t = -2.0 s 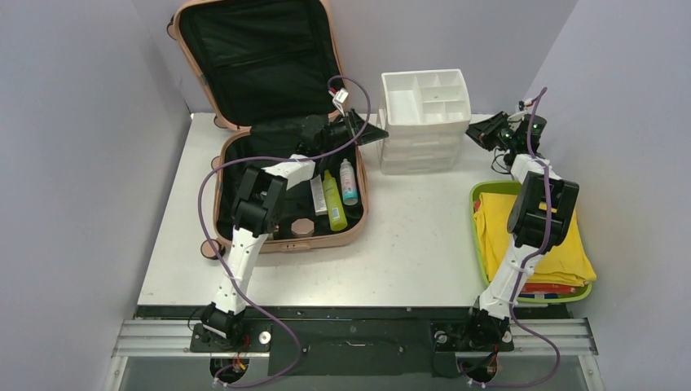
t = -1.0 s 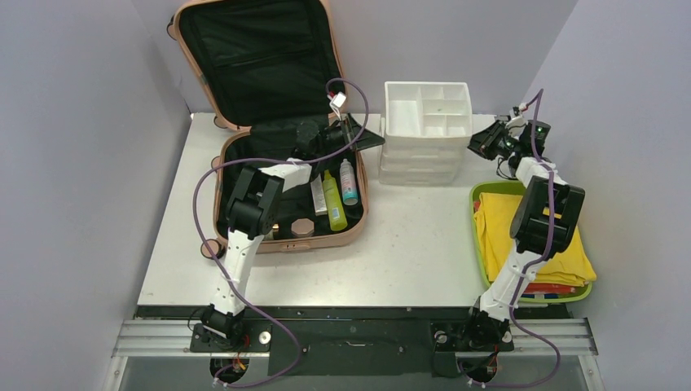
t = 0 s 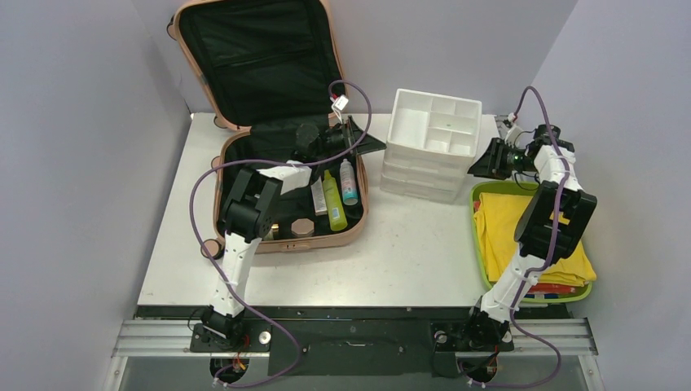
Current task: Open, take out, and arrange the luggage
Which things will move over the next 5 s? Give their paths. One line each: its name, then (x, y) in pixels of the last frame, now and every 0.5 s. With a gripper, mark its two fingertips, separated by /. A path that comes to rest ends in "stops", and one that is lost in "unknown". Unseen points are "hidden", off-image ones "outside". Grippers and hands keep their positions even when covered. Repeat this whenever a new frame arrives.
white drawer organizer: (431, 145) (431, 145) (431, 145) (431, 145) (430, 145) (430, 145) (430, 145) (430, 145) (430, 144) (431, 142) (434, 131)
clear plastic drawer: (428, 159) (428, 159) (428, 159) (427, 159) (426, 160) (426, 160) (426, 160) (426, 160) (427, 159) (428, 156) (430, 145)
left gripper: (385, 145)/(385, 148) (385, 146)/(385, 149) (384, 152)/(384, 155) (384, 155)/(384, 158) (383, 153)/(383, 157) (377, 132)/(378, 139) (381, 147)/(381, 151) (381, 154)/(381, 157) (383, 151)/(383, 155) (387, 147)/(387, 152) (394, 143)/(394, 146)
right gripper: (468, 173)/(470, 170) (468, 175)/(470, 172) (468, 169)/(470, 166) (466, 174)/(468, 171) (464, 181)/(466, 177) (467, 174)/(470, 171) (466, 169)/(469, 165) (466, 171)/(469, 166) (465, 175)/(467, 171) (468, 170)/(470, 163) (471, 155)/(474, 148)

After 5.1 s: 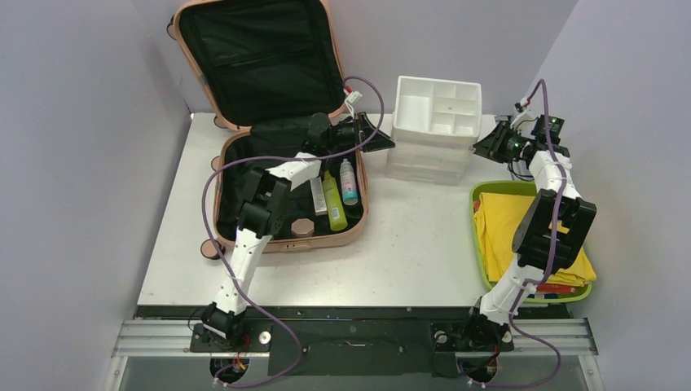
clear plastic drawer: (431, 144) (430, 146) (429, 148) (429, 151) (428, 154) stops
left gripper: (395, 143)/(395, 146) (391, 153)/(391, 157) (389, 158)/(389, 161) (386, 162)/(386, 165) (387, 167)/(387, 171) (388, 173)/(388, 176) (378, 149)/(378, 154) (369, 144)/(369, 150) (336, 141)/(338, 148) (320, 152)/(323, 159) (320, 152)/(322, 160)
right gripper: (472, 152)/(474, 146) (468, 166)/(471, 160) (466, 174)/(470, 166) (465, 181)/(469, 173) (467, 185)/(471, 175) (472, 179)/(474, 171) (491, 190)/(482, 176) (461, 195)/(439, 185) (442, 187)/(425, 186) stops

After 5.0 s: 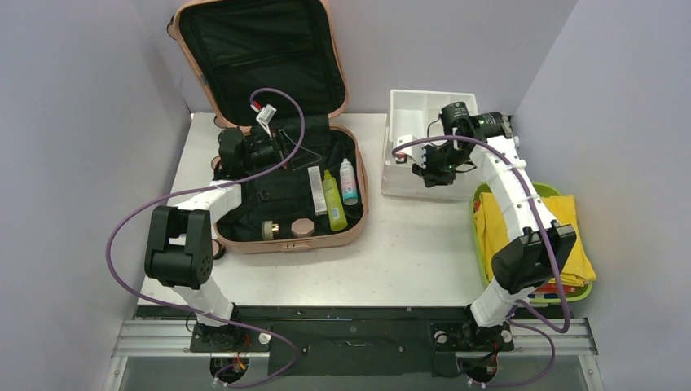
clear plastic drawer: (428, 160) (430, 180) (430, 188) stops
long white box: (317, 190) (317, 190) (317, 190) (317, 190) (317, 190) (317, 190) (312, 190) (313, 173) (363, 135) (436, 159) (437, 172)
yellow-green bottle: (335, 201) (335, 201) (335, 201) (335, 201) (335, 201) (334, 201) (330, 201) (318, 202) stops
left gripper: (320, 152)/(322, 160) (320, 152)/(322, 160) (320, 153)/(322, 161) (324, 159)/(321, 168) (321, 172)/(308, 181) (322, 183)/(309, 186) (319, 187)/(306, 187) (321, 170)/(308, 169) (372, 136)/(358, 135) (441, 166)/(431, 156) (415, 158)/(403, 155)
right gripper: (441, 185)/(428, 185) (441, 199)/(428, 200) (442, 201)/(429, 203) (447, 205)/(423, 197) (389, 183)/(366, 170) (387, 184)/(364, 170) (400, 190)/(378, 175) (436, 187)/(418, 168) (478, 189)/(468, 168) (501, 190)/(494, 167) (500, 192)/(491, 169)

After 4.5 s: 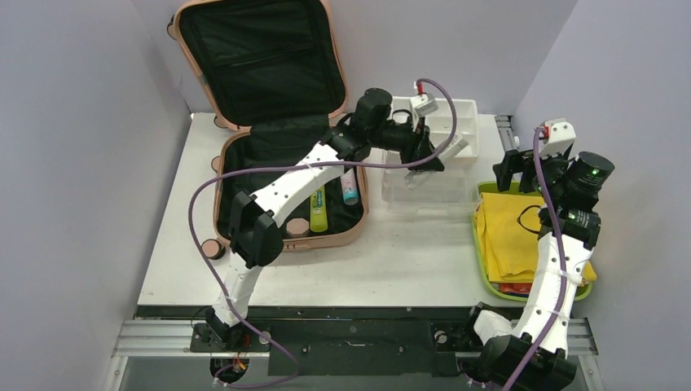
long white box: (437, 161) (437, 173) (437, 185) (436, 197) stops
white, pink and teal spray bottle: (349, 183) (349, 183) (349, 183) (349, 183) (349, 183) (349, 183) (344, 181) (338, 176) (335, 152) (366, 146) (418, 159)
left gripper: (443, 168)/(433, 159) (414, 157)/(401, 154) (385, 146)/(370, 150) (356, 134)/(339, 146) (357, 164)/(338, 168) (345, 173)/(326, 180) (345, 177)/(330, 181) (345, 177)/(332, 178) (345, 156)/(329, 154) (374, 155)/(357, 150) (420, 171)/(404, 161)
right gripper: (502, 190)/(494, 167) (500, 192)/(491, 169) (498, 194)/(487, 170) (496, 197)/(484, 172) (496, 198)/(483, 172) (495, 200)/(482, 173) (493, 202)/(480, 175) stops

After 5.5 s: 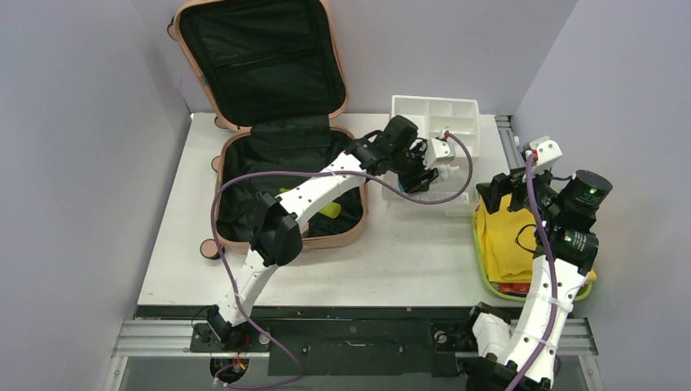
clear plastic drawer: (430, 188) (430, 188) (431, 188) (431, 188) (431, 188) (429, 180) (426, 167) (426, 154) stops
long white box: (436, 198) (438, 198) (439, 199) (439, 199) (439, 199) (437, 191) (434, 178) (433, 165) stops
white, pink and teal spray bottle: (428, 179) (428, 183) (427, 186) (427, 186) (426, 185) (424, 177) (420, 165) (418, 152) stops
left gripper: (429, 186)/(419, 174) (440, 177)/(422, 184) (417, 157)/(399, 174) (352, 126)/(346, 138) (285, 143)/(262, 154) (273, 164)/(250, 176) (291, 162)/(268, 174) (354, 133)/(335, 142) (385, 128)/(377, 134) (383, 141)/(367, 150) (384, 144)/(367, 153)
right gripper: (489, 212)/(476, 186) (485, 234)/(466, 212) (468, 244)/(457, 215) (436, 239)/(448, 190) (418, 238)/(437, 187) (413, 221)/(437, 175) (407, 208)/(435, 163) (403, 206)/(433, 162) (408, 201)/(442, 156) (410, 198)/(445, 155) (408, 194)/(444, 153)

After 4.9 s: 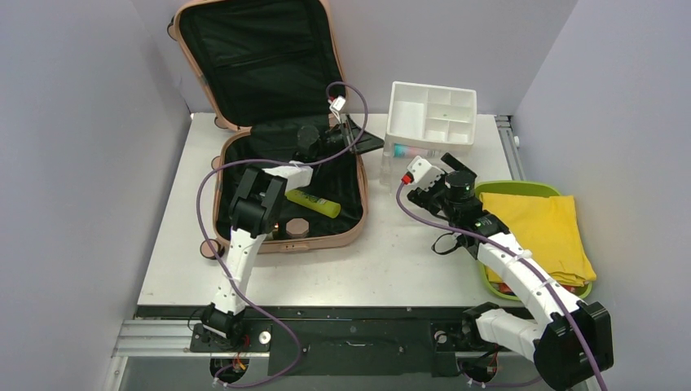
white, pink and teal spray bottle: (421, 153) (419, 146) (419, 146) (419, 146) (419, 146) (417, 146) (410, 148) (408, 149) hidden hidden hidden
left gripper: (383, 142)/(367, 151) (387, 152)/(367, 162) (372, 120)/(365, 127) (390, 112)/(382, 111) (398, 111)/(384, 100) (396, 117)/(388, 111) (390, 120)/(383, 117) stops
right gripper: (408, 197)/(444, 154) (406, 186)/(446, 147) (406, 185)/(447, 146) (405, 186)/(446, 148) (405, 186)/(446, 149) (405, 185)/(439, 156) (410, 187)/(419, 173) (408, 189)/(414, 180) (403, 183)/(409, 178) (402, 177)/(408, 172) (402, 173)/(408, 167)

